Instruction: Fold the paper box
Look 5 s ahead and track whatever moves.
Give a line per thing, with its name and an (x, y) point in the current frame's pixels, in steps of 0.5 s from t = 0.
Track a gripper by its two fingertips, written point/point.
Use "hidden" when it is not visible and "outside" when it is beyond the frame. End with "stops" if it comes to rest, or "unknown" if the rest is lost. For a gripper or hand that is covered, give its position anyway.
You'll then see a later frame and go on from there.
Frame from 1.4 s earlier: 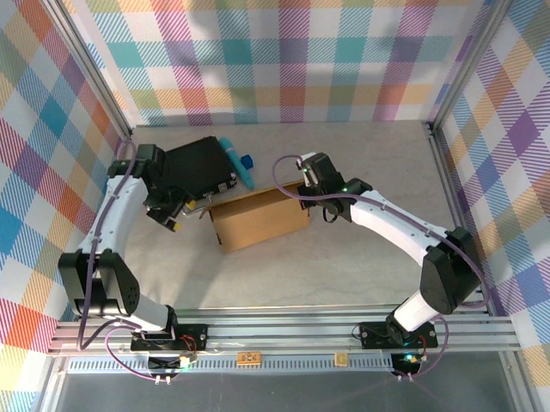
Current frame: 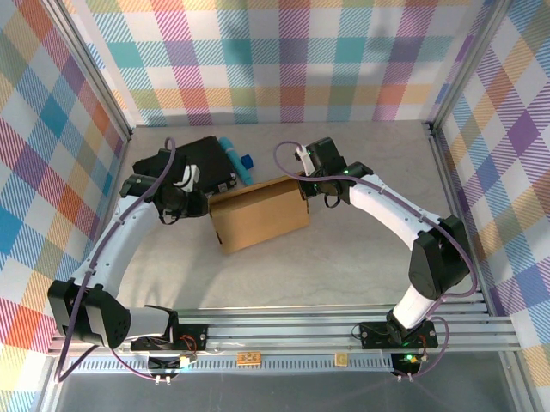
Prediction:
robot's left gripper: (196, 210)/(204, 209) (200, 209)/(205, 209) (203, 207)/(203, 207) (204, 204)/(204, 204) (208, 204)/(208, 204) (209, 207)/(209, 207) (211, 211)/(211, 211) stops
robot's right gripper: (303, 183)/(303, 183) (303, 184)/(303, 183) (303, 184)/(303, 183) (303, 184)/(303, 184) (303, 184)/(304, 184) (304, 184)/(304, 184) (304, 185)/(305, 184) (304, 188)/(310, 186) (302, 198)/(315, 197) (306, 181)/(319, 200) (304, 190)/(309, 210)

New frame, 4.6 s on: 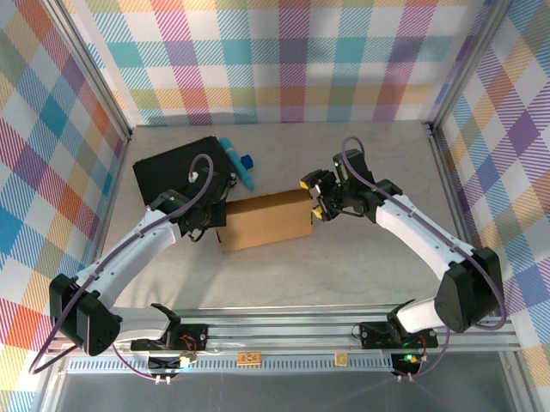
brown cardboard box: (265, 220) (266, 221) (264, 218) (263, 216) (263, 216) (264, 215) (274, 216) (284, 216) (294, 216) stops
robot's left gripper: (212, 214)/(212, 214) (212, 214)/(212, 214) (207, 217)/(216, 217) (199, 223)/(221, 213) (207, 224)/(215, 214) (216, 219)/(217, 217) (236, 222)/(236, 222) (233, 264)/(243, 254) (177, 210)/(207, 191) (149, 230)/(181, 222) (165, 211)/(193, 204)
robot's right gripper: (303, 185)/(313, 207) (305, 190)/(309, 209) (304, 196)/(306, 207) (304, 197)/(306, 207) (304, 197)/(306, 206) (309, 199)/(311, 205) (328, 205)/(332, 212) (346, 241)/(357, 253) (383, 202)/(412, 221) (378, 234)/(409, 237) (367, 203)/(395, 205)

